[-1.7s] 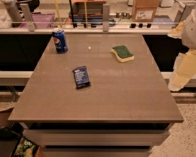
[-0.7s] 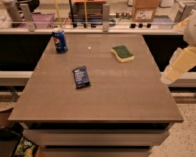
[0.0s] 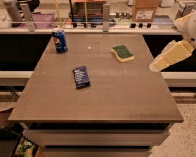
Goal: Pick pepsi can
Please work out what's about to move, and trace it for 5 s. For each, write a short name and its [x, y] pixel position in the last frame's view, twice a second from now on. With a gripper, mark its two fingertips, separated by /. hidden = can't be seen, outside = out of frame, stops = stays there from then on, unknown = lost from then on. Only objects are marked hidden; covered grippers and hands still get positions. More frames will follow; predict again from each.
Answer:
robot gripper with yellow fingers: [152, 68]/[174, 22] [144, 61]/[168, 17] [135, 53]/[163, 12] [128, 48]/[157, 8] [114, 52]/[142, 11] [97, 51]/[129, 14] [89, 46]/[120, 16] [83, 42]/[114, 18] [76, 42]/[105, 21] [69, 44]/[96, 23] [64, 44]/[88, 24]

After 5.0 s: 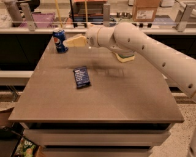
robot gripper with yellow fingers: [64, 44]/[88, 24] [60, 44]/[82, 26] [57, 43]/[78, 26] [53, 42]/[75, 27] [50, 42]/[71, 27] [50, 40]/[67, 28] [49, 39]/[63, 30] [49, 38]/[59, 31] [50, 37]/[57, 31] [49, 37]/[56, 31] [50, 34]/[58, 28]

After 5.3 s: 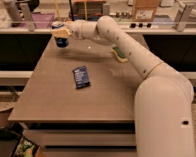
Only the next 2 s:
blue pepsi can: [60, 35] [62, 30] [63, 24] [63, 18] [63, 13]
robot gripper with yellow fingers: [51, 32]/[59, 25] [52, 28]/[60, 19] [53, 22]/[62, 12] [53, 17]/[61, 5] [53, 13]/[61, 1]

